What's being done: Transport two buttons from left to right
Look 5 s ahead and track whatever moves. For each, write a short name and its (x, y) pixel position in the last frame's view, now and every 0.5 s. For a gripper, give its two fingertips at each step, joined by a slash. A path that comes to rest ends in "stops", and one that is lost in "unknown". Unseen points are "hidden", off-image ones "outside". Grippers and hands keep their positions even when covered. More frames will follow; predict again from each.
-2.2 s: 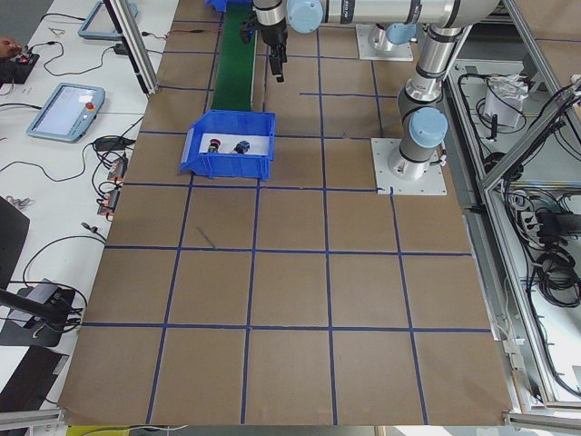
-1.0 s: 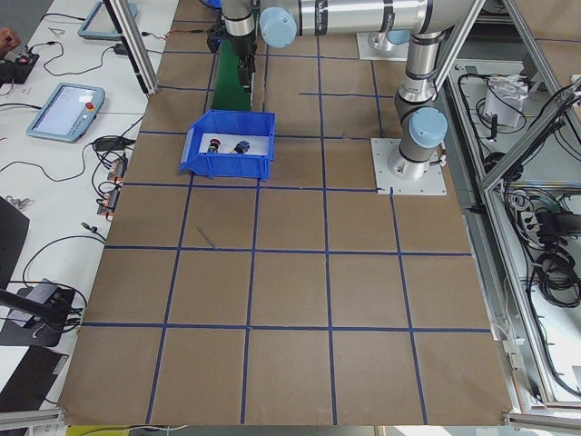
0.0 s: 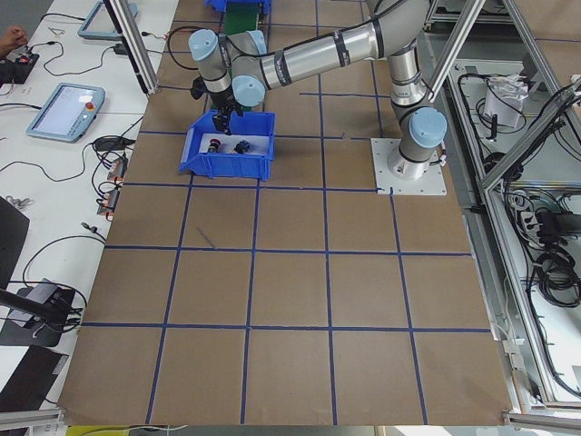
yellow push button: (241, 147) (241, 147) (241, 147) (241, 147) (241, 147) (241, 147) (241, 147) (241, 147) (238, 141) (234, 135) (235, 117)
robot's left gripper: (230, 134)/(241, 116) (229, 144)/(246, 131) (226, 150)/(247, 144) (227, 154)/(248, 149) (229, 156)/(244, 152) (228, 153)/(247, 149) (227, 149)/(249, 145) (229, 150)/(251, 149) (233, 154)/(250, 153) (230, 141)/(240, 139) (227, 114)/(235, 109)

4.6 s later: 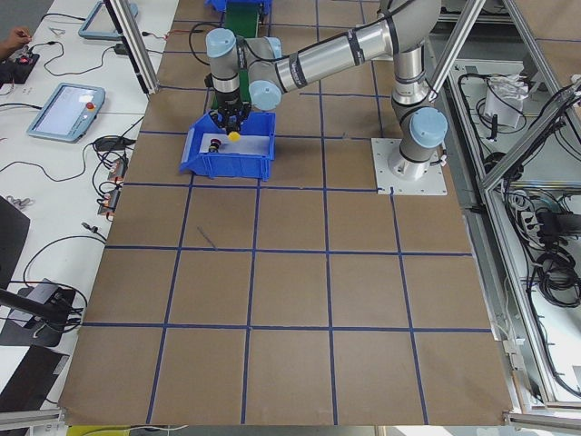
yellow push button: (233, 133) (236, 111) (238, 91) (236, 96) (235, 96) (236, 94) (236, 93) hidden hidden hidden (236, 84)
red push button: (213, 146) (213, 146) (213, 146) (213, 146) (213, 146) (213, 146) (213, 146) (213, 146) (213, 146) (212, 140) (214, 122)
robot's left gripper: (228, 134)/(239, 130) (230, 106)/(236, 100) (235, 96)/(236, 89) (233, 100)/(234, 92) (232, 96)/(233, 81) (219, 108)/(227, 92) (205, 128)/(229, 120) (201, 143)/(225, 144) (205, 152)/(226, 153) (208, 146)/(216, 146) (213, 121)/(221, 118)

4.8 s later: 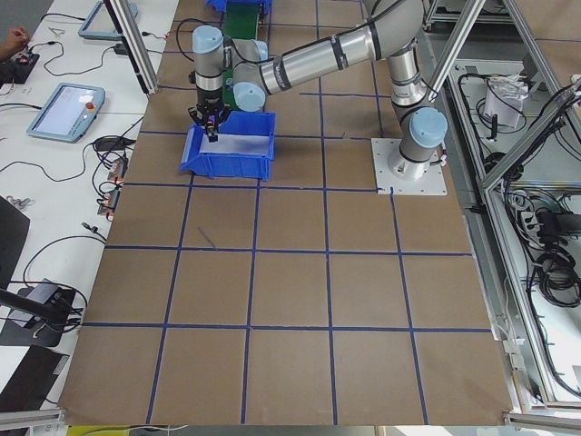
yellow push button: (236, 84) (237, 83) (237, 81) (237, 79) (237, 77) (237, 75) (237, 73) (237, 71) (237, 69) stops
red push button: (212, 133) (218, 109) (223, 95) (228, 98) (232, 100) (232, 98) (232, 96) (233, 94) (233, 91) stops
robot's left gripper: (208, 132)/(216, 130) (220, 107)/(225, 103) (227, 97)/(228, 91) (234, 102)/(234, 96) (237, 94)/(237, 78) (268, 73)/(268, 56) (276, 80)/(275, 62) (280, 81)/(278, 64) stops

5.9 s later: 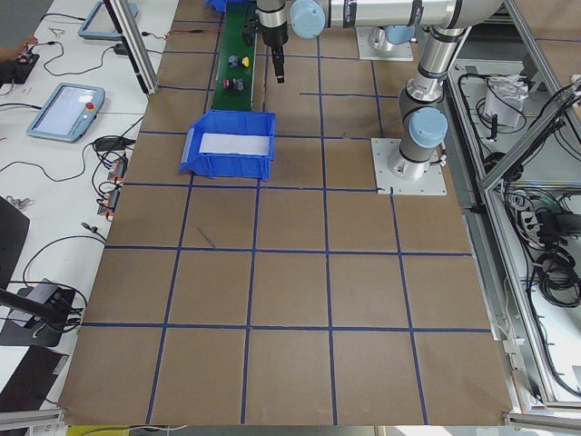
yellow push button: (239, 62) (239, 60) (239, 57) (239, 55) (240, 54) (240, 52) (240, 50) (240, 49) (239, 46) (239, 44) (237, 38)
red push button: (233, 84) (234, 82) (234, 80) (234, 78) (234, 75) (235, 73) (235, 71) (235, 70) (236, 67) (236, 65) (236, 63)
robot's right gripper: outside outside (252, 15)/(253, 3) (242, 33)/(243, 21) (240, 40)/(241, 28) (239, 42)/(240, 30) (238, 44)/(240, 32) (237, 46)/(239, 34) (236, 47)/(237, 37) (233, 46)/(234, 41) (227, 27)/(227, 22)

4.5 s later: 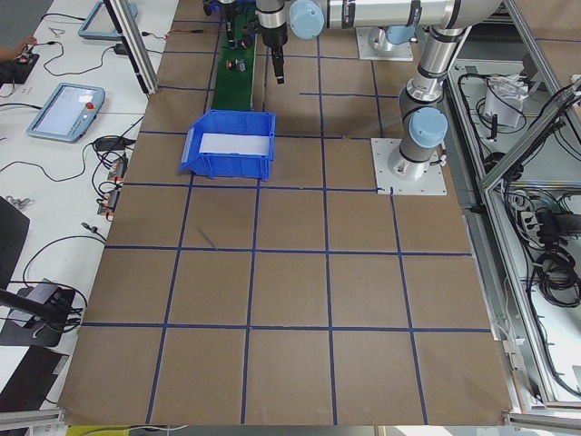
red push button: (236, 65) (236, 63) (236, 61) (237, 59) (237, 57) (237, 55) (238, 53) (238, 51) (238, 49) stops
robot's right gripper: (233, 46)/(234, 41) (227, 27)/(227, 22) outside outside outside outside outside outside outside (238, 23)/(232, 12) (242, 42)/(237, 31)

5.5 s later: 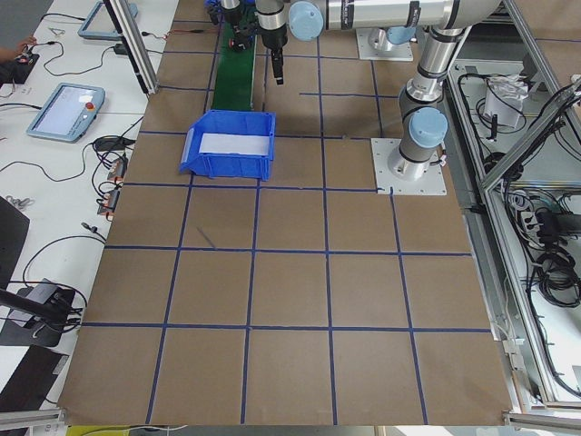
robot's right gripper: (242, 49)/(238, 38) (242, 36)/(241, 32) (231, 7)/(230, 3) outside outside outside outside outside outside outside outside

